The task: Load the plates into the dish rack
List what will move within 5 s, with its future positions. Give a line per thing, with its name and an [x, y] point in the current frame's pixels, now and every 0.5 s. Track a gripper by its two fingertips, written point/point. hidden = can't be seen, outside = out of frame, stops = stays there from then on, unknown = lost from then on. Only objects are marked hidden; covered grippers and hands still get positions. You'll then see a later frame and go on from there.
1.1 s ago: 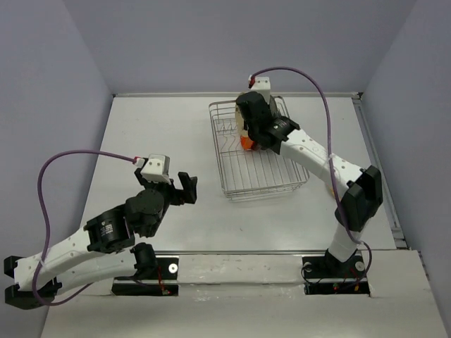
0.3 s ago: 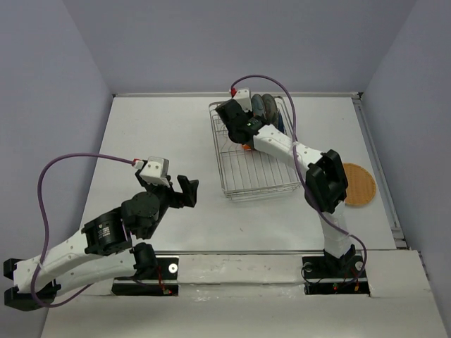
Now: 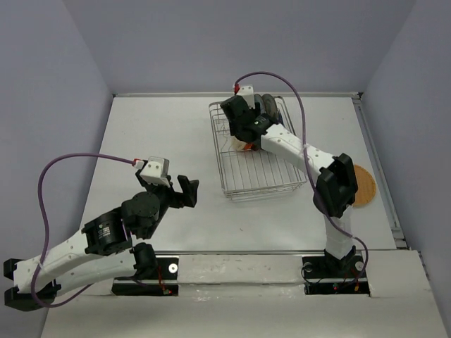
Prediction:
round woven wicker plate: [352, 184] [352, 184] [352, 184] [350, 181] [346, 174] [351, 167] [364, 154] [327, 108] [248, 99] [237, 111] [234, 125]
robot's left gripper: [171, 176]/[197, 180] [170, 175]/[195, 180] [176, 175]/[200, 184] [178, 176]/[202, 185] [179, 176]/[203, 185] [180, 176]/[204, 184] [183, 176]/[208, 185] [172, 172]/[198, 176] [163, 168]/[189, 170] [159, 168]/[185, 170] [160, 168]/[185, 170]
robot's right gripper: [240, 125]/[254, 124] [340, 139]/[350, 148] [361, 185]/[368, 201] [353, 188]/[357, 203] [349, 183]/[353, 198] [351, 183]/[351, 183] [369, 172]/[369, 172] [341, 122]/[341, 122] [258, 100]/[258, 100] [250, 113]/[250, 114] [244, 122]/[245, 122]

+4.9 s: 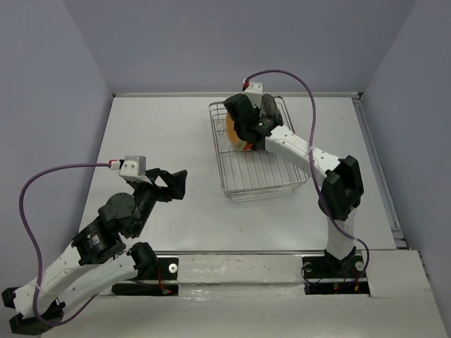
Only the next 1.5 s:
round woven wicker plate: [235, 125] [230, 127] [228, 119] [228, 120]
robot's right gripper: [246, 120]/[246, 120] [240, 125]/[240, 125] [232, 124]/[250, 125] [277, 141]/[302, 142]

